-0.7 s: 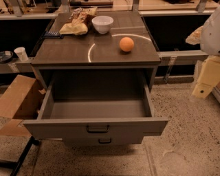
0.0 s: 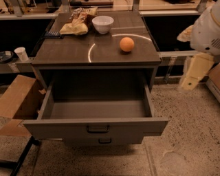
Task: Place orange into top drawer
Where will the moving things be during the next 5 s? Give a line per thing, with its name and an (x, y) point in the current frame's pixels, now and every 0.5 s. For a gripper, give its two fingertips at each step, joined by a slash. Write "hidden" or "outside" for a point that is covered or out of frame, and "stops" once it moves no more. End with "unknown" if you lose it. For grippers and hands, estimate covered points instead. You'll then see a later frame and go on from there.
orange: (127, 44) (127, 44) (127, 44) (127, 44) (127, 44) (127, 44) (127, 44) (127, 44) (127, 41) (125, 38) (122, 42)
robot gripper: (183, 91)/(178, 38) (172, 83)/(171, 35) (162, 74)/(164, 31) (147, 58)/(153, 20) (134, 53)/(142, 21) (129, 53)/(139, 27) (126, 53)/(136, 31) (124, 52)/(130, 37) (124, 48)/(126, 36) (124, 46)/(124, 34) (121, 51)/(121, 38)

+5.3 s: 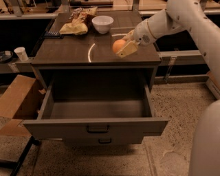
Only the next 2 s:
orange: (120, 47) (118, 58) (115, 78) (117, 93) (120, 98)
robot gripper: (119, 55)/(119, 42) (117, 67)/(117, 53) (116, 87)/(114, 73) (117, 101)/(116, 88) (120, 106)/(119, 93)

